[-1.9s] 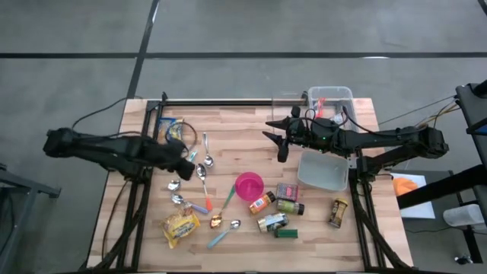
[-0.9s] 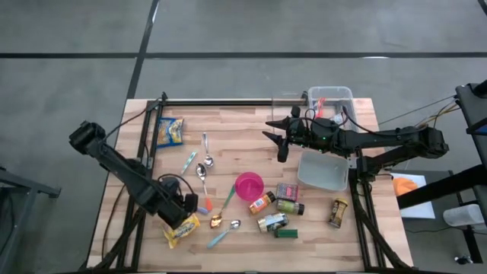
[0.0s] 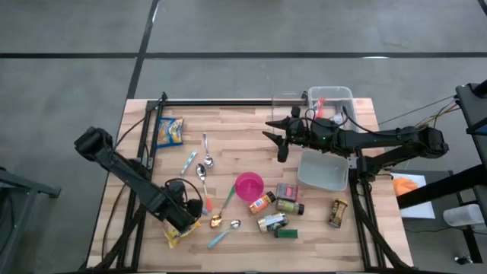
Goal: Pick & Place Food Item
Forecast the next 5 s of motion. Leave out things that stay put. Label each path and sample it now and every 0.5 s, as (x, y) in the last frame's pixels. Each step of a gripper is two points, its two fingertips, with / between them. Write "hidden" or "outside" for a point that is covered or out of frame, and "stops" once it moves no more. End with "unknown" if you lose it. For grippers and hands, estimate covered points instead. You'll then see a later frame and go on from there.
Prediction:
yellow snack bag: (180, 227) (180, 227) (180, 228) (179, 228) (178, 228) (185, 214) (196, 197) (206, 179) (218, 164) (235, 152) (245, 137)
robot's left gripper: (177, 205)/(192, 208) (181, 209)/(196, 210) (182, 212)/(195, 214) (186, 213)/(189, 213) (186, 212)/(186, 212) (189, 200)/(189, 200) (197, 186)/(197, 186) (207, 168)/(207, 168) (212, 152)/(212, 152) (234, 142)/(234, 142) (245, 129)/(245, 129)

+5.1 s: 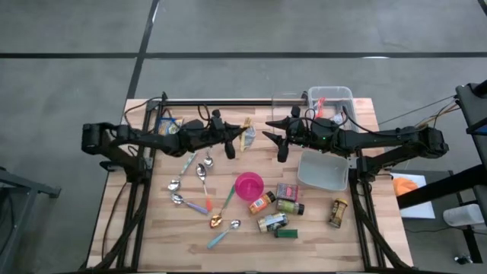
yellow snack bag: (247, 134) (256, 135) (256, 136) (257, 137) (257, 139) (256, 137) (253, 133) stops
robot's left gripper: (247, 127)/(247, 127) (257, 129)/(257, 129) (257, 128)/(259, 132) (255, 125)/(261, 138) (254, 130)/(261, 143) (247, 146)/(254, 155) (242, 134)/(247, 149) (218, 127)/(220, 147) (203, 131)/(204, 150) (203, 133)/(205, 153) (203, 136)/(205, 155)

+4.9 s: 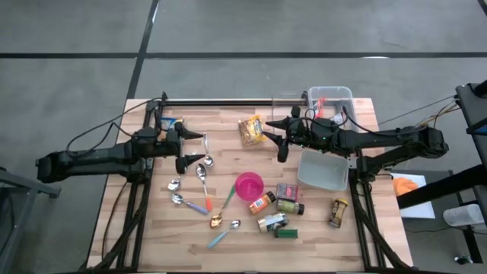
robot's right gripper: (263, 131)/(265, 124) (263, 131)/(265, 124) (263, 130)/(265, 122) (257, 127)/(261, 121) (248, 121)/(252, 115) (237, 123)/(240, 115) (237, 128)/(242, 116) (241, 131)/(246, 119) (244, 134)/(249, 123) (247, 134)/(248, 130) (246, 133)/(246, 133)

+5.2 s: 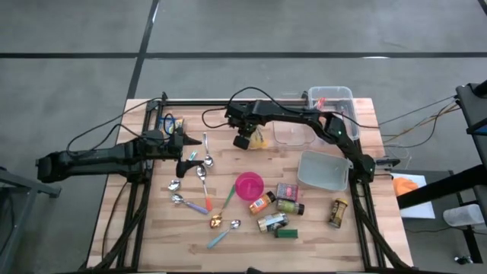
yellow snack bag: (254, 135) (251, 127) (270, 122) (296, 115) hidden hidden hidden hidden hidden (332, 126) (332, 126)
robot's right gripper: (243, 132)/(243, 132) (240, 123)/(240, 123) (265, 114)/(265, 114) (306, 102)/(306, 102) (331, 102)/(331, 102) (335, 112)/(335, 112) (334, 115)/(338, 114) (331, 115)/(340, 114) (317, 113)/(326, 110) (290, 128)/(296, 121) (284, 142)/(288, 132)

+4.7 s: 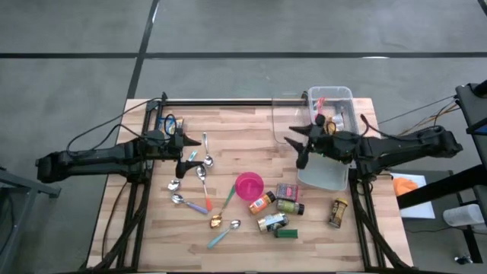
robot's left gripper: (201, 144)/(203, 162) (201, 144)/(203, 162) (201, 144)/(203, 162) (201, 144)/(203, 162) (199, 149)/(202, 163) (198, 150)/(204, 154) (184, 149)/(196, 145) (178, 148)/(193, 139) (176, 148)/(190, 137) (174, 142)/(188, 132) (172, 146)/(186, 137)

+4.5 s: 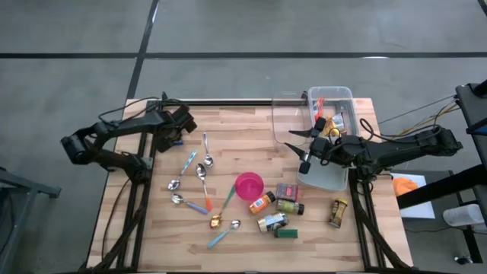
blue snack bag: (170, 132) (170, 132) (171, 132) (172, 132) (178, 130) (194, 125) (211, 118) (230, 117) (250, 125) (260, 130) (263, 132)
robot's left gripper: (174, 142)/(188, 132) (172, 146)/(186, 137) (176, 143)/(182, 139) (181, 140)/(181, 140) (189, 134)/(189, 134) (206, 123)/(206, 123) (219, 118)/(219, 118) (235, 122)/(235, 122) (254, 131)/(254, 131) (268, 136)/(268, 136) (266, 138)/(267, 138)

